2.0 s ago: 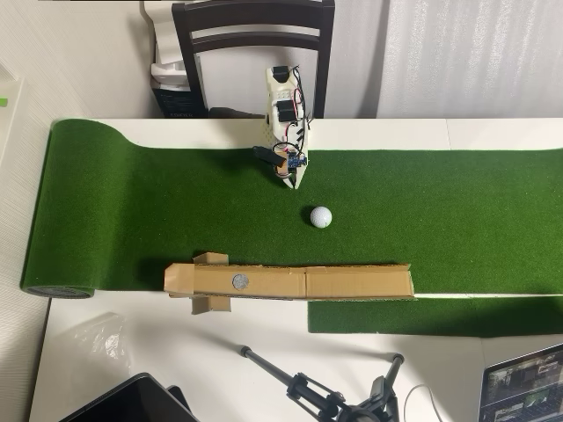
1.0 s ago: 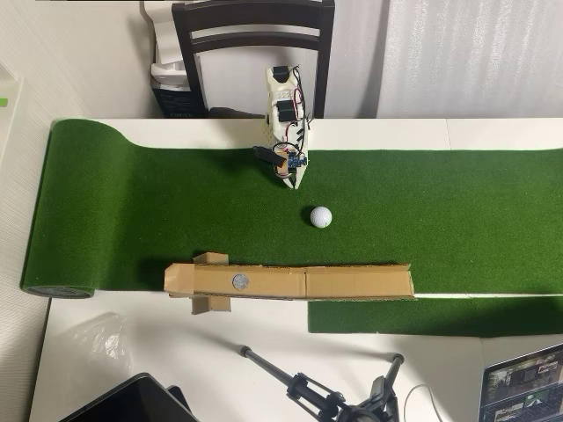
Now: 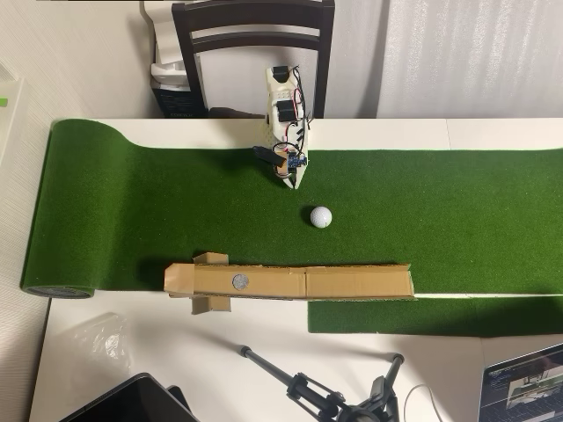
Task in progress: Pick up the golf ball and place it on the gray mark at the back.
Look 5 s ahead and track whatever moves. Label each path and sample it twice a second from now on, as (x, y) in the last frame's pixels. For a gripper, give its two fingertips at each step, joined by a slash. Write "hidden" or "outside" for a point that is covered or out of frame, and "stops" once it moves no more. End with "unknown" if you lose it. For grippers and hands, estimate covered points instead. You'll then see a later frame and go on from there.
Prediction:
gripper: (291, 191)/(291, 191) (291, 191)/(291, 191) (291, 191)/(291, 191) (291, 191)/(291, 191) (291, 191)/(291, 191) (291, 191)/(291, 191) (291, 191)/(291, 191) (291, 191)/(292, 191) (292, 190)/(294, 184) (293, 189)/(294, 182) (313, 196)/(313, 187)

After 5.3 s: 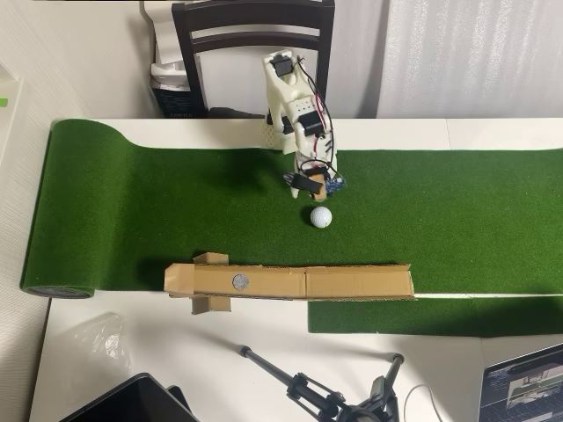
gripper: (321, 203)/(319, 185) (329, 217)/(326, 196) (336, 224)/(332, 202) (336, 226)/(331, 200) stops

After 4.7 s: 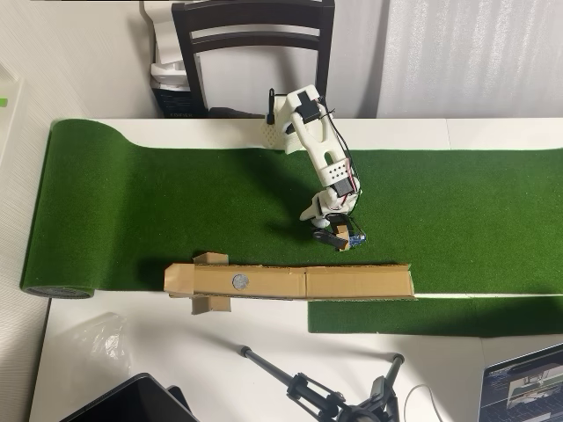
gripper: (332, 223)/(329, 195) (334, 225)/(330, 198) (336, 228)/(332, 202) (335, 228)/(332, 205) (335, 228)/(332, 205) (337, 224)/(333, 201) (337, 224)/(333, 201) (337, 224)/(334, 204) (337, 224)/(334, 204) (336, 225)/(333, 205) (338, 236)/(336, 215)

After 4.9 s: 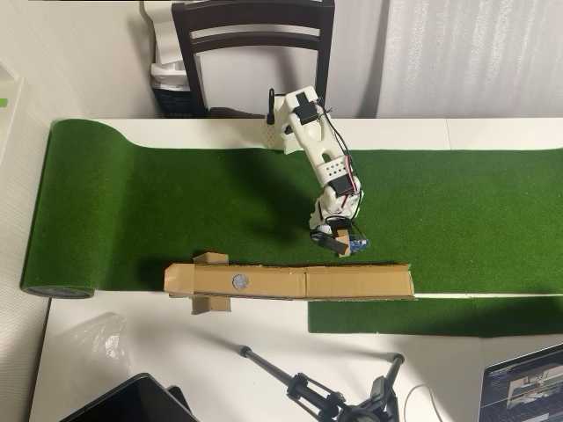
white golf ball: (326, 224) (312, 233) (290, 246) (261, 261) (246, 274) (249, 281) (253, 282) (251, 277) (247, 274) stops
gripper: (338, 234)/(335, 213) (326, 246)/(327, 226) (301, 261)/(303, 242) (266, 271)/(271, 255) (250, 291)/(257, 276) (258, 295)/(262, 279) (261, 296)/(261, 279) (260, 290)/(259, 273) (253, 284)/(254, 266) stops

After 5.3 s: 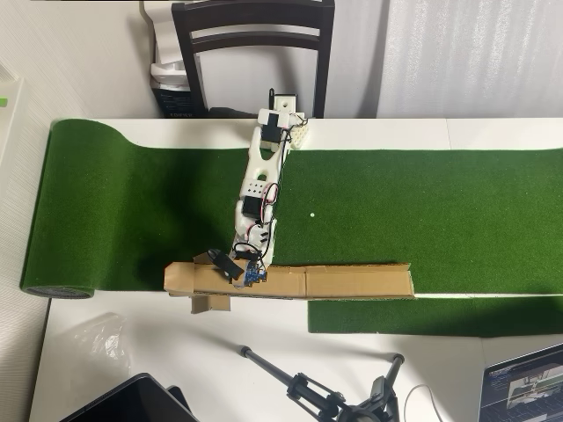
white golf ball: (243, 276) (243, 279) (243, 280) (261, 281) (355, 282) (486, 281) hidden hidden hidden hidden hidden
gripper: (248, 286)/(255, 269) (249, 293)/(256, 277) (249, 294)/(256, 277) (249, 293)/(257, 275) (249, 293)/(258, 274) (249, 293)/(258, 274) (250, 289)/(258, 270) (256, 283)/(258, 275) (256, 268)/(258, 261) (263, 238)/(265, 231) (269, 195)/(271, 190)

